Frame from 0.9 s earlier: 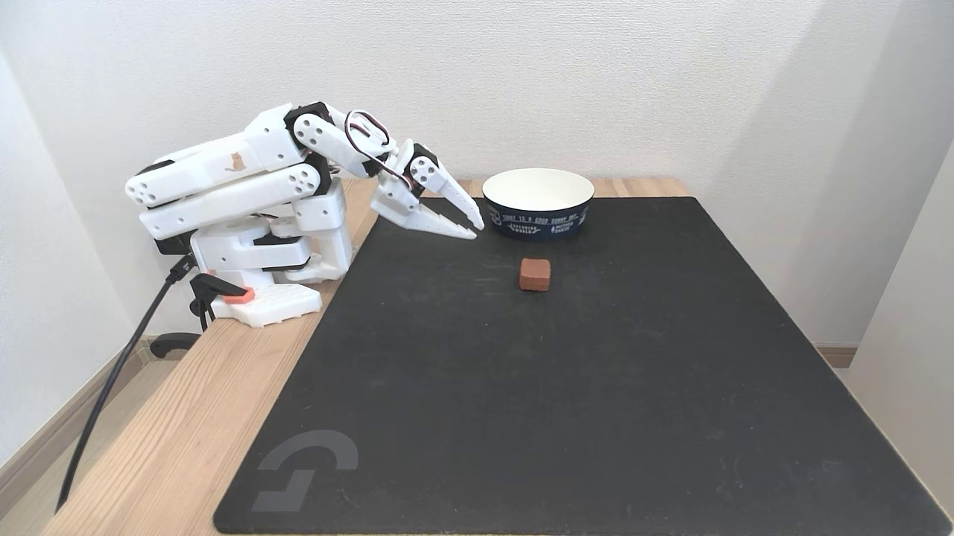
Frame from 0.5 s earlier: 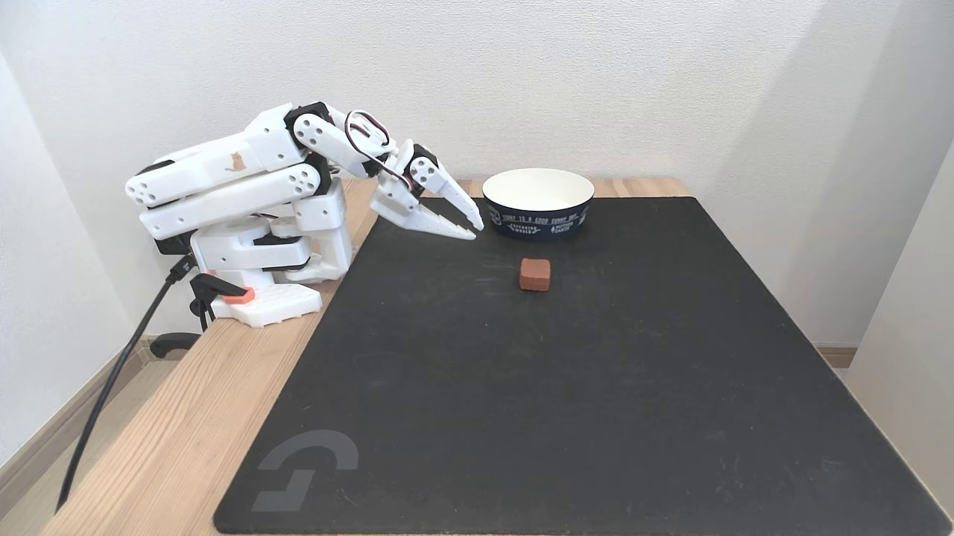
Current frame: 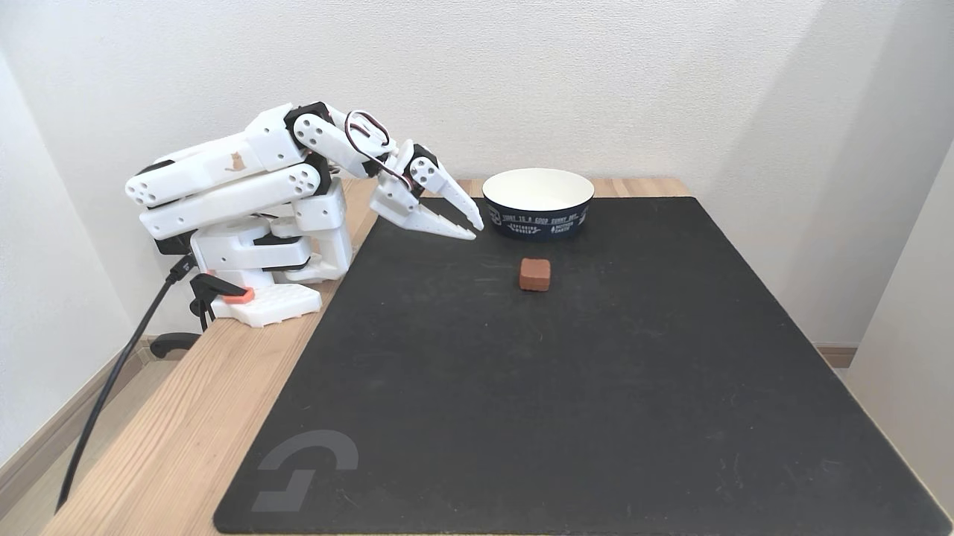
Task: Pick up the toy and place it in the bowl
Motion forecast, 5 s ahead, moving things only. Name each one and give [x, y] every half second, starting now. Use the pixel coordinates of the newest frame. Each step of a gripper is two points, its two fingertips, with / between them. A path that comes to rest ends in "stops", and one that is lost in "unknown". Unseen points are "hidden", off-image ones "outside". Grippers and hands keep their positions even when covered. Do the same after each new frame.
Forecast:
small brown cube: [535, 274] [535, 274] [535, 274] [535, 274] [535, 274] [535, 274] [536, 274] [535, 274] [555, 200] [540, 190] [543, 205]
white robot gripper: [475, 237]/[481, 228] [475, 237]/[481, 228] [469, 240]/[504, 206] [462, 243]/[526, 185] [480, 260]/[553, 231] [497, 277]/[580, 278] [515, 275]/[582, 281] [519, 273]/[559, 278] [540, 205]/[571, 194] [527, 198]/[554, 183] [565, 149]/[601, 112]

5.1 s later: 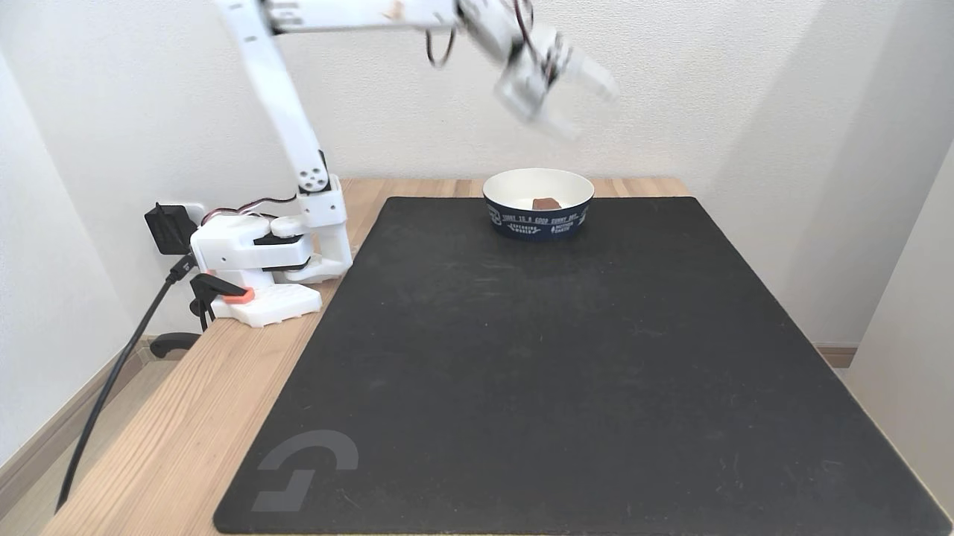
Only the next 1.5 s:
white robot gripper: [575, 136]/[614, 94] [492, 231]/[511, 220] [475, 237]/[489, 223] [473, 243]/[488, 230]

